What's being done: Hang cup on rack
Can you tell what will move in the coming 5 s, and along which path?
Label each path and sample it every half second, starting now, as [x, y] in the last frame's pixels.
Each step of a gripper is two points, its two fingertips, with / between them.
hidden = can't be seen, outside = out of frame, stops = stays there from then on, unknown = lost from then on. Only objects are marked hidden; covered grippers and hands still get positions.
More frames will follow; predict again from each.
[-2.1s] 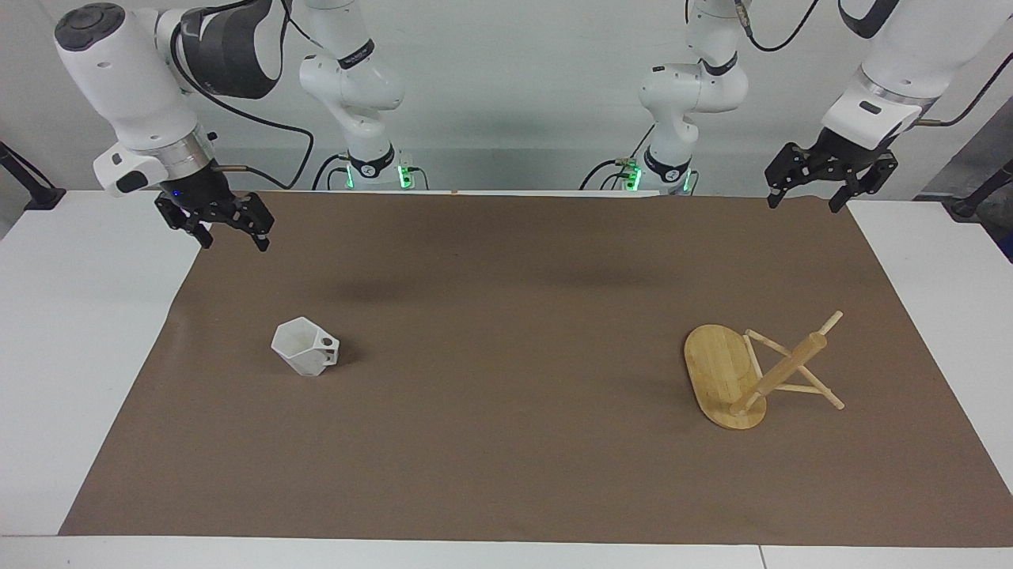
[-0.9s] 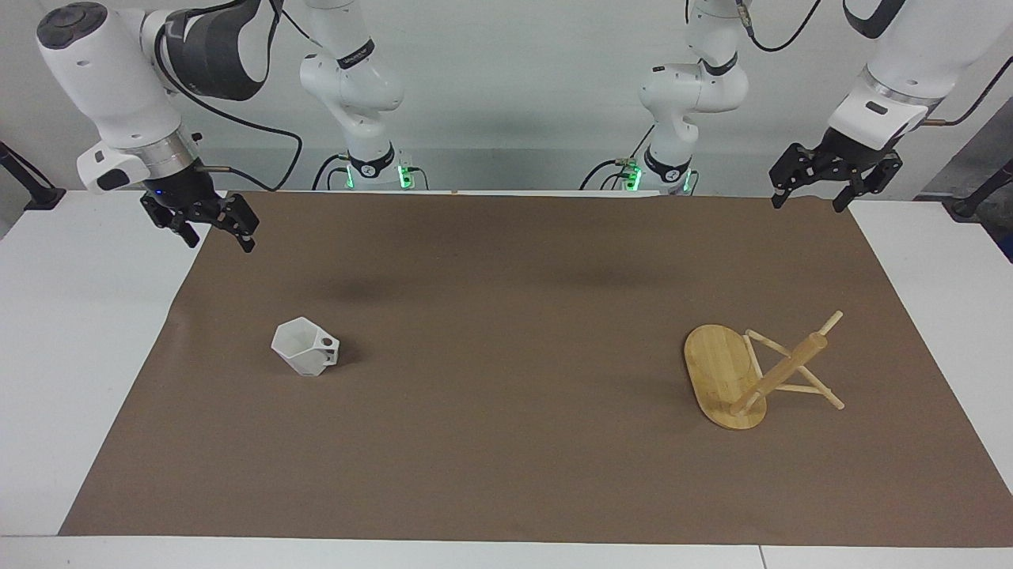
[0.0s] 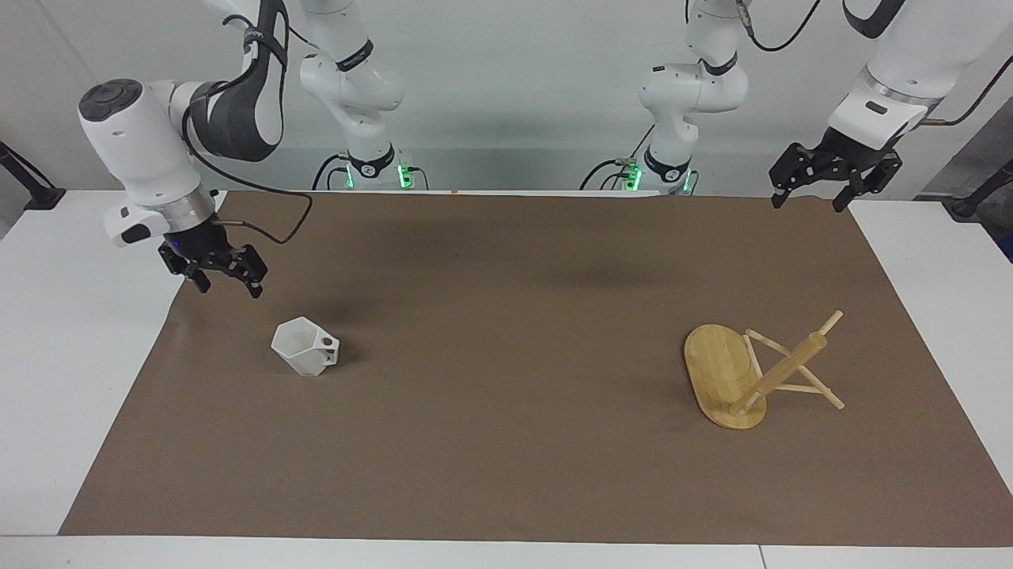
white hexagonal cup: [304, 346] [304, 346] [304, 346] [304, 346] [300, 350] [305, 339] [324, 302] [379, 249] [463, 244] [524, 252] [558, 258]
robot's left gripper: [778, 203]/[836, 206] [778, 203]/[836, 206] [778, 203]/[836, 206] [778, 203]/[836, 206] [778, 203]/[835, 206] [783, 203]/[840, 205] [783, 207]/[838, 205] [774, 216]/[822, 209] [710, 240]/[735, 223] [638, 270]/[648, 238] [621, 303]/[619, 260]
robot's right gripper: [209, 307]/[257, 311] [234, 346]/[280, 349] [243, 345]/[287, 348] [249, 344]/[291, 347] [269, 348]/[279, 349] [278, 342]/[280, 342] [289, 303]/[291, 303] [345, 255]/[346, 255] [417, 243]/[419, 242] [516, 284]/[517, 283] [526, 269]/[527, 268]

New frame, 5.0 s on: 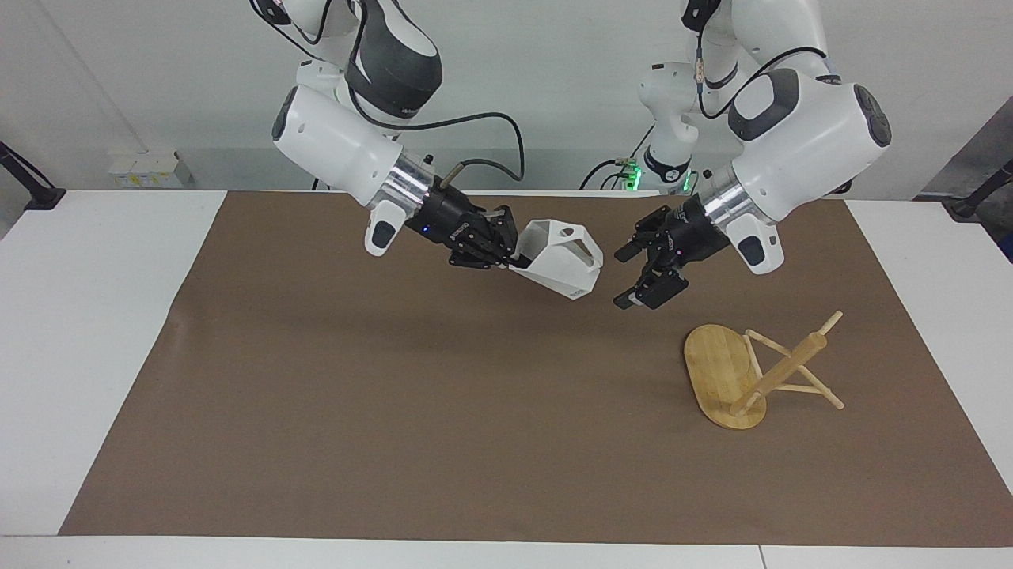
white hexagonal cup: [559, 258] [554, 236] [568, 226] [578, 229] [581, 228] [581, 228] [579, 229] [580, 229] [583, 224] [587, 219] [594, 227]
robot's left gripper: [621, 303]/[619, 260] [615, 300]/[608, 253] [606, 286]/[604, 237] [602, 273]/[603, 224] [602, 267]/[601, 218] [605, 262]/[600, 213] [605, 266]/[596, 219] [597, 267]/[589, 233] [601, 262]/[592, 228] [606, 256]/[595, 223] [610, 256]/[598, 223]
robot's right gripper: [526, 269]/[527, 268] [522, 252]/[524, 251] [538, 244]/[539, 242] [546, 247]/[548, 246] [551, 247]/[553, 245] [551, 247]/[553, 245] [550, 248]/[552, 247] [550, 248]/[551, 247] [553, 244]/[554, 243] [548, 249]/[558, 240] [526, 262]/[563, 228]

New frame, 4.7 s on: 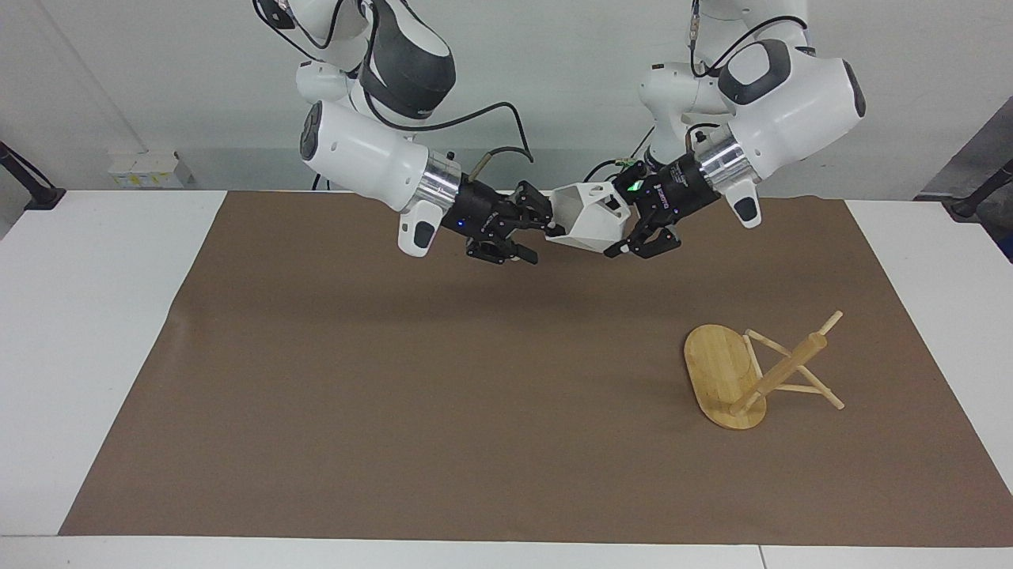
white hexagonal cup: [589, 217] [598, 236] [616, 260] [656, 295] [685, 318] [705, 333] [722, 342] [729, 344] [735, 346] [744, 346] [759, 373]
robot's left gripper: [608, 253]/[596, 220] [614, 261]/[600, 228] [639, 281]/[616, 249] [678, 299]/[648, 275] [699, 316]/[668, 295] [718, 325]/[687, 306] [731, 336]/[700, 320] [735, 337]/[704, 321] [739, 337]/[708, 322] [746, 337]/[716, 323] [752, 331]/[715, 312]
robot's right gripper: [538, 257]/[562, 236] [519, 266]/[556, 233] [402, 309]/[447, 286] [303, 318]/[359, 308] [273, 275]/[331, 272] [248, 223]/[308, 224] [217, 212]/[277, 212] [213, 212]/[271, 211] [206, 212]/[264, 212] [185, 217]/[243, 219] [188, 220]/[246, 222]

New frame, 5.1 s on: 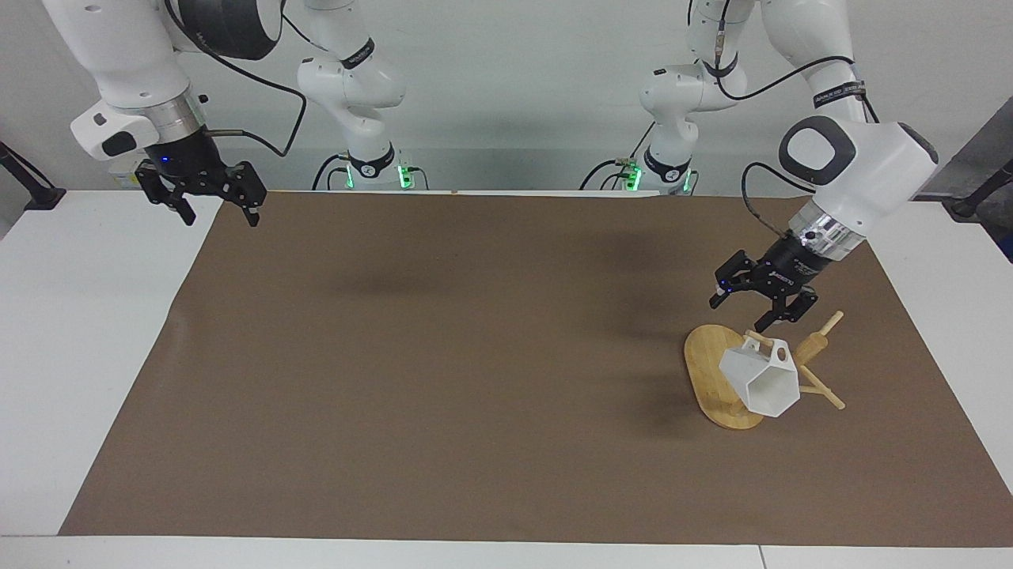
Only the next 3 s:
robot's left gripper: [756, 330]/[715, 308] [774, 306]/[727, 277] [763, 271]/[731, 233] [752, 258]/[754, 227] [769, 242]/[808, 229] [776, 219]/[834, 220] [775, 215]/[836, 220]
robot's right gripper: [192, 221]/[251, 222] [206, 223]/[266, 222] [216, 224]/[274, 222] stops

